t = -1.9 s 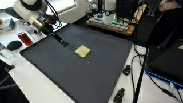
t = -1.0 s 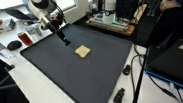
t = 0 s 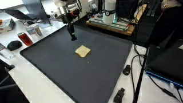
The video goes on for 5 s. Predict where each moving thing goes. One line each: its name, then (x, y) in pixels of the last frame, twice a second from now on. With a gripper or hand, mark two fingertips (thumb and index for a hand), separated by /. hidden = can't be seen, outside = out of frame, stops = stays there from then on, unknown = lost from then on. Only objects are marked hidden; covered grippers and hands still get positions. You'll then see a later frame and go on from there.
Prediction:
small black block: (74, 39) (77, 36) (82, 36) (83, 37) (83, 39) (83, 41) (82, 44) (82, 46) stops
gripper: (74, 38)/(74, 38) (77, 35)/(78, 35) (81, 35)/(82, 35) (82, 35)/(84, 36) (83, 37)/(84, 38) (82, 40)/(83, 41) (81, 43)/(82, 44) (81, 45)/(83, 46) stops

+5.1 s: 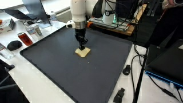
operator's hand: (174, 4)/(171, 4) (171, 3)/(169, 8) outside outside outside outside outside outside outside outside outside

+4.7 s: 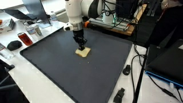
gripper: (81, 47)/(82, 48) (81, 47)/(82, 48) (81, 47)/(82, 48) (81, 47)/(82, 48) (81, 47)/(82, 48) (80, 47)/(82, 48) (80, 47)/(82, 48) (80, 47)/(82, 48) (80, 47)/(82, 48) (81, 46)/(83, 47) (82, 43)/(84, 44)

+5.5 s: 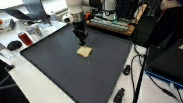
small black block: (82, 43) (83, 44) (84, 45) (84, 45) (85, 46) (86, 47) (87, 49) (85, 50) (84, 50) (82, 50) (79, 49)
gripper: (81, 42)/(83, 43) (82, 42)/(84, 43) (84, 43)/(86, 44) (84, 43)/(86, 45) (87, 44)/(88, 46) (87, 45)/(89, 47) (87, 47)/(88, 49) (84, 48)/(86, 50) (83, 48)/(85, 50) (81, 47)/(83, 48) (77, 47)/(79, 48)

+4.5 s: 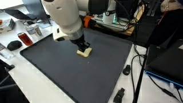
small black block: (82, 50) (79, 49) (75, 51) (71, 51) (69, 54) (68, 52) (70, 49) (71, 46) (74, 44) (76, 42) (80, 42)
gripper: (81, 47)/(83, 48) (77, 47)/(79, 48) (73, 49)/(75, 50) (70, 50)/(71, 50) (67, 52)/(69, 53) (67, 51)/(68, 51) (69, 49)/(70, 48) (71, 46)/(72, 45) (73, 43)/(75, 42) (76, 41)/(77, 41) (77, 40)/(78, 40)

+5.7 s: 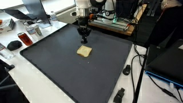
small black block: (84, 42) (86, 42) (88, 41) (87, 42) (85, 44) (85, 48) (85, 51) (85, 52) stops
gripper: (84, 40)/(85, 41) (87, 41)/(89, 42) (87, 40)/(89, 40) (87, 38)/(90, 39) (84, 43)/(86, 43) (84, 47)/(86, 48) (84, 50)/(86, 51) (84, 50)/(86, 51) stops

